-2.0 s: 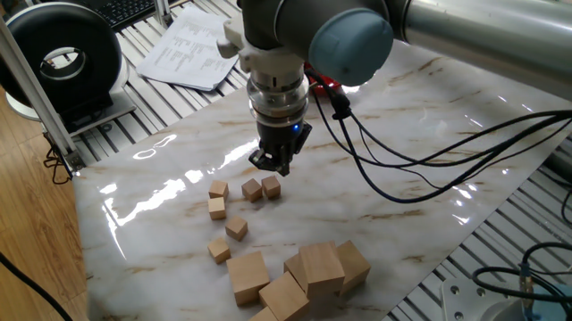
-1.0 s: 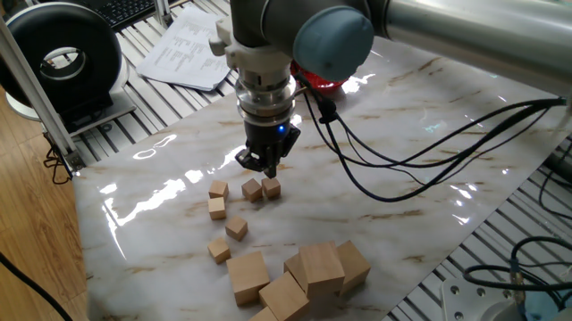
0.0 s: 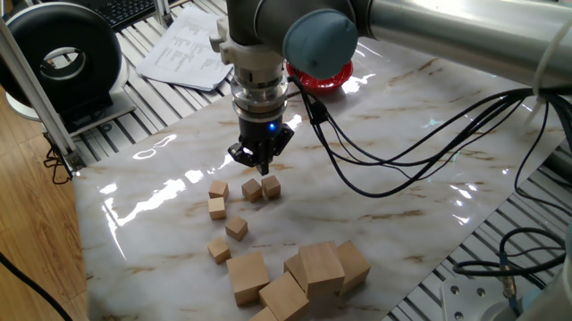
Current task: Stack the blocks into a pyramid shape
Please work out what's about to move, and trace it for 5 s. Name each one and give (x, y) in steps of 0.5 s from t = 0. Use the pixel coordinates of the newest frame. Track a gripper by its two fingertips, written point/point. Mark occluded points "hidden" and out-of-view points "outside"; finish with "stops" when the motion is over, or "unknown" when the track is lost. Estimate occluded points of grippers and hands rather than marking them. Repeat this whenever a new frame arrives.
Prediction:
gripper: (263, 172)/(264, 172) (257, 177)/(269, 172) (258, 178)/(274, 171) (257, 175)/(277, 165) (254, 176)/(279, 162) (248, 178)/(283, 158) (250, 180)/(282, 160) (256, 176)/(279, 162) (256, 173)/(273, 163) stops

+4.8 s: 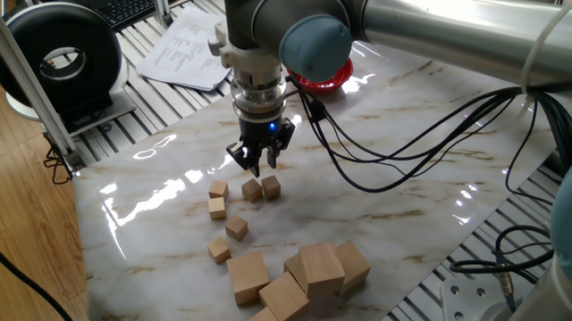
gripper: (256, 174)/(272, 166) (257, 177)/(272, 169) (258, 178)/(273, 170) (258, 179)/(274, 171) (258, 181)/(274, 173) (260, 181)/(275, 173) (259, 182)/(274, 174) (258, 181)/(274, 173) (259, 184)/(276, 174) stops

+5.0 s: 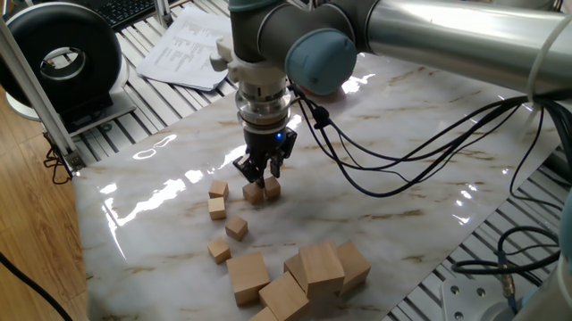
gripper: (260, 185)/(275, 176) (260, 184)/(275, 175) (259, 182)/(274, 173) (260, 180)/(274, 172) (259, 180)/(274, 172) (264, 179)/(278, 169) (264, 177)/(275, 165) (262, 171)/(269, 158) (259, 174)/(264, 159) (266, 173)/(265, 157) (265, 174)/(260, 157)

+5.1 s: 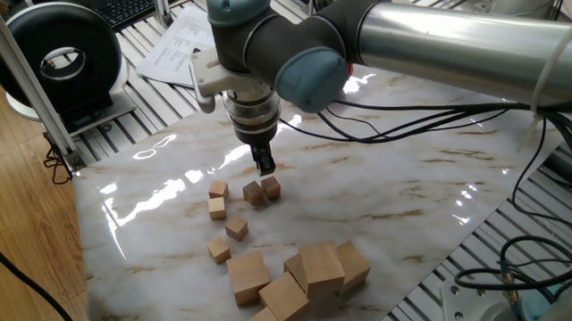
gripper: (265, 174)/(259, 157) (265, 179)/(258, 160) (268, 185)/(261, 167) (269, 187)/(263, 172) (270, 190)/(264, 173) (271, 188)/(264, 171) (270, 183)/(263, 165) (270, 183)/(262, 162) (273, 186)/(263, 164) (273, 191)/(262, 169) (273, 192)/(265, 174)

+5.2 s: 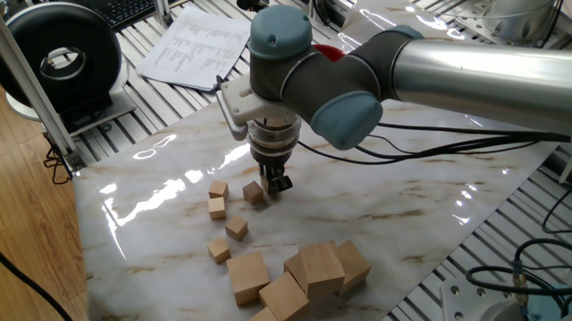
small wooden cube: (271, 186) (271, 186) (273, 181) (276, 175) (278, 171) (279, 169) (281, 166) (286, 164) (292, 161) (298, 160) (299, 160)
gripper: (273, 191)/(265, 175) (272, 189)/(266, 176) (272, 187)/(268, 176) (274, 185)/(271, 178) (279, 175)/(275, 167) (278, 172)/(276, 169) (280, 171)/(278, 168) (286, 168)/(284, 165) (292, 165)/(290, 162) (299, 163)/(296, 160) (300, 164)/(298, 160)

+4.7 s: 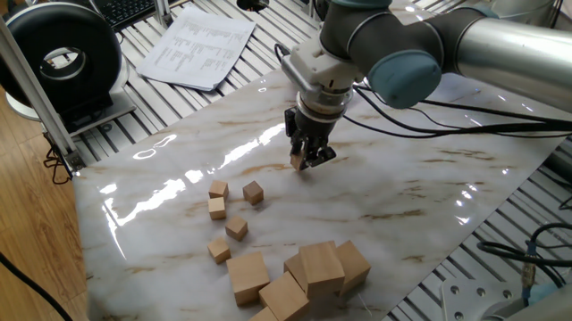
small wooden cube: (299, 160) (299, 160) (304, 160) (305, 159) (307, 159) (319, 156) (334, 155) (342, 152) stops
gripper: (300, 164)/(298, 160) (300, 164)/(297, 161) (304, 164)/(302, 160) (303, 165)/(301, 161) (306, 164)/(304, 160) (319, 161)/(317, 156) (333, 159)/(330, 155) (343, 156)/(339, 152) stops

